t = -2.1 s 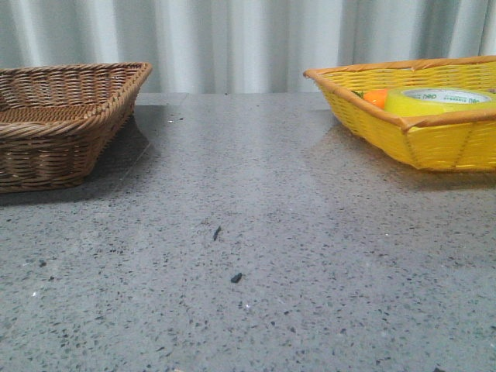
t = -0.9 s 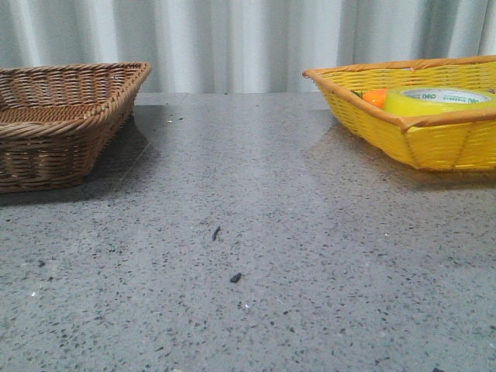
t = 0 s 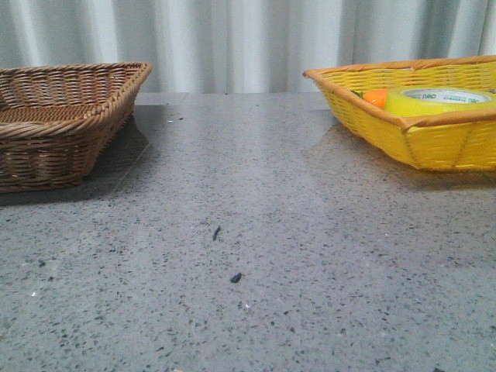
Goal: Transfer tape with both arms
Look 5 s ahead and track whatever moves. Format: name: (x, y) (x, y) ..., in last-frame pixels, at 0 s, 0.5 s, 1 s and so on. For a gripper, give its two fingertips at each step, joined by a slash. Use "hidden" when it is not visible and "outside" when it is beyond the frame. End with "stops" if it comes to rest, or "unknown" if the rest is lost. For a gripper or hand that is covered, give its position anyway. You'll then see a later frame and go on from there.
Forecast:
yellow tape roll: (440, 119) (440, 119) (440, 119) (440, 119) (441, 119) (443, 120) (443, 120) hidden (276, 24) (251, 127) (241, 138)
right gripper: outside outside outside outside outside outside (386, 112)/(430, 109) outside outside (206, 83)/(241, 83) outside

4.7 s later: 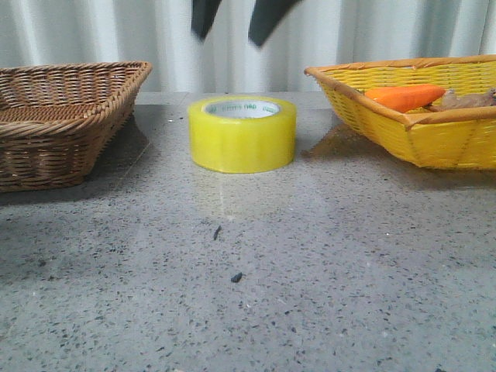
yellow tape roll: (242, 135) (241, 139) (241, 139) (241, 139) (241, 139) (237, 131) hidden (36, 6) (23, 80) (16, 117) (16, 117)
left gripper: outside outside outside (191, 94)/(236, 83) (191, 133)/(234, 126) (197, 126)/(220, 123) outside outside (0, 37)/(36, 29) outside outside

